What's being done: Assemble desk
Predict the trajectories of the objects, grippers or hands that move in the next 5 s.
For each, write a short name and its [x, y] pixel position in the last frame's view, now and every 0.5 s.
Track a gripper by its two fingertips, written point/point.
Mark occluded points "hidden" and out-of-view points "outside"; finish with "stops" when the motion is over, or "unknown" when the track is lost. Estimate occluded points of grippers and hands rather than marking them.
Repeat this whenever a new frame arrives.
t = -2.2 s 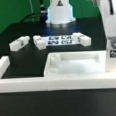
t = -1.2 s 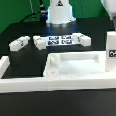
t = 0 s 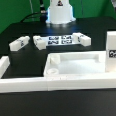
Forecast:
gripper: outside outside [106, 23]/outside [100, 27]/outside [99, 30]/outside [98, 35]/outside [90, 38]/[106, 33] [83, 38]/[98, 33] [78, 41]/[93, 36] [79, 40]/[94, 36] [79, 40]/[94, 37]

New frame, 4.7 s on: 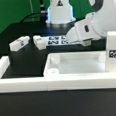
white desk leg with marker tags: [82, 39] [82, 39] [82, 39] [82, 39] [82, 35] [78, 20] [74, 16] [73, 17] [71, 16] [63, 18] [53, 22]
gripper: [80, 40]/[94, 36] [80, 41]/[94, 38] [80, 42]/[92, 39] [83, 42]/[89, 40] [83, 37]/[89, 35] [76, 21]/[84, 19] [70, 15]/[79, 13] [66, 13]/[76, 11] [64, 5]/[76, 3] [56, 4]/[68, 3] [41, 23]/[52, 22]

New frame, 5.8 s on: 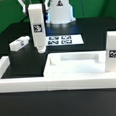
white desk leg with marker tags: [38, 28] [42, 32] [45, 37] [44, 40] [41, 43] [45, 45] [50, 49] [51, 54] [51, 54] [51, 54] [52, 54]
gripper: [30, 14]/[42, 13] [37, 24]/[49, 23] [42, 26]/[54, 25] [34, 21]/[46, 21] [36, 28]/[47, 28] [39, 31]/[50, 31] [43, 34]/[55, 34] [45, 41]/[57, 40] [43, 41]/[58, 41] [38, 41]/[63, 41] [46, 40]/[70, 37]

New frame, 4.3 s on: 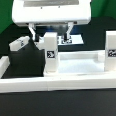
gripper: [39, 41]/[63, 41] [39, 41]/[64, 41] [47, 43]/[72, 39] [40, 45]/[64, 42] [45, 44]/[55, 43] [48, 43]/[51, 45] [52, 43]/[54, 45] [47, 43]/[65, 44] [39, 44]/[63, 40] [45, 43]/[56, 41] [47, 42]/[56, 43]

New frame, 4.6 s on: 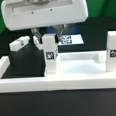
gripper: [45, 43]/[56, 42] [48, 42]/[55, 44] [53, 42]/[53, 45] [46, 42]/[60, 45] [40, 44]/[63, 43] [41, 45]/[61, 43] [45, 44]/[54, 45] [49, 42]/[50, 46] [50, 43]/[53, 48] [46, 44]/[63, 46] [40, 45]/[64, 44]

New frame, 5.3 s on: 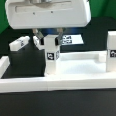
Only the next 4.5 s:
gripper: [44, 44]/[60, 44] [46, 43]/[52, 45] [50, 42]/[50, 46] [51, 42]/[47, 47] [52, 42]/[46, 47] [64, 20]/[56, 26] [69, 19]/[64, 24] [68, 30]/[69, 35] [70, 32]/[71, 38] [72, 46]/[73, 55]

